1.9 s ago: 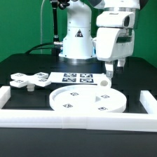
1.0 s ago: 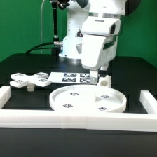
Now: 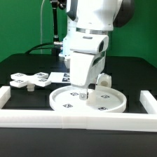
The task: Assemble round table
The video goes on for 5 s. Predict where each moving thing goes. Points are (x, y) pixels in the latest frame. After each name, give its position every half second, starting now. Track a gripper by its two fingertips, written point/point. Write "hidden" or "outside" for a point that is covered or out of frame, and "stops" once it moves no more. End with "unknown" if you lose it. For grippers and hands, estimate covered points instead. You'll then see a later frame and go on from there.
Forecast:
white round tabletop: (88, 100) (88, 100) (91, 100) (98, 101) (105, 101) stops
gripper: (84, 98)/(90, 90) (82, 102)/(88, 94) (83, 100)/(87, 95) (90, 101)/(93, 96) (101, 102)/(103, 97) (100, 104)/(104, 95) (96, 85)/(100, 79) (82, 74)/(93, 72) (79, 75)/(94, 73) (78, 76)/(100, 75) (79, 76)/(101, 77)

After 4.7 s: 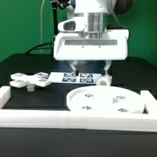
white cylindrical table leg: (104, 80) (104, 80) (104, 80) (104, 80) (104, 80) hidden hidden hidden hidden (102, 66) (105, 64)
gripper: (78, 76)/(101, 76) (84, 76)/(105, 78) (88, 76)/(109, 78) (89, 76)/(110, 77) (91, 78)/(112, 78) (94, 79)/(114, 79) (93, 84)/(113, 84) (97, 85)/(109, 85) (96, 73)/(109, 73) (96, 69)/(110, 68) (100, 64)/(115, 62)

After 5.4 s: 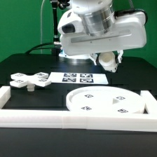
white cylindrical table leg: (108, 62) (107, 63) (104, 68) (106, 71) (106, 73) (106, 76) (104, 80) stops
gripper: (100, 64)/(116, 62) (99, 61)/(115, 59) (94, 63)/(111, 62) (98, 65)/(115, 64) (97, 66)/(115, 65) (97, 70)/(114, 69) (96, 73)/(113, 73) (95, 73)/(113, 73) (90, 72)/(117, 71) (91, 61)/(119, 60) (94, 66)/(121, 63)

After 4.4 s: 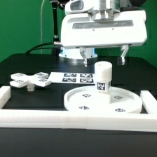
white round tabletop: (103, 101) (103, 101) (103, 101) (103, 101) (103, 101) (103, 101) (103, 101) (104, 101) (106, 102) stops
white cylindrical table leg: (103, 80) (103, 80) (103, 80) (103, 80) (103, 80) (103, 80) (104, 80) (104, 80) (104, 81) (107, 82) (108, 83)
gripper: (91, 64)/(118, 63) (93, 64)/(120, 62) (88, 64)/(116, 61) (89, 64)/(116, 60) (90, 68)/(116, 65) (91, 74)/(117, 70) (95, 74)/(112, 71) (96, 73)/(113, 72) (95, 72)/(111, 73) (103, 73)/(111, 76) (107, 74)/(110, 78)

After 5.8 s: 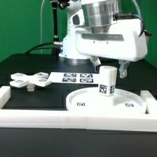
white round tabletop: (106, 103) (106, 103) (106, 103) (106, 103) (106, 103) (106, 103) (106, 103) (106, 103) (105, 102) (104, 102) (101, 101)
white cylindrical table leg: (108, 83) (108, 83) (108, 83) (108, 83) (108, 83) (108, 83) (108, 83) (108, 83) (106, 82) (104, 82) (103, 82)
gripper: (101, 72)/(120, 76) (96, 74)/(122, 74) (94, 75)/(121, 73) (97, 77)/(120, 72) (98, 79)/(116, 72) (103, 81)/(113, 74) (109, 83)/(107, 75) (110, 83)/(101, 75) (109, 81)/(102, 76) (106, 81)/(103, 76) (99, 81)/(107, 76)

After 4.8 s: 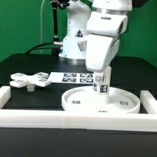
white round tabletop: (101, 101) (102, 101) (103, 101) (104, 101) (105, 101) stops
white cylindrical table leg: (102, 82) (104, 82) (105, 82) (105, 83) stops
gripper: (100, 81)/(104, 76) (98, 80)/(109, 77) (96, 80)/(111, 78) (97, 79)/(114, 80) (100, 78)/(114, 81) (105, 78)/(111, 81) (108, 78)/(107, 82) (106, 75)/(112, 81) (101, 76)/(117, 81) (95, 78)/(121, 77) (93, 80)/(119, 77)

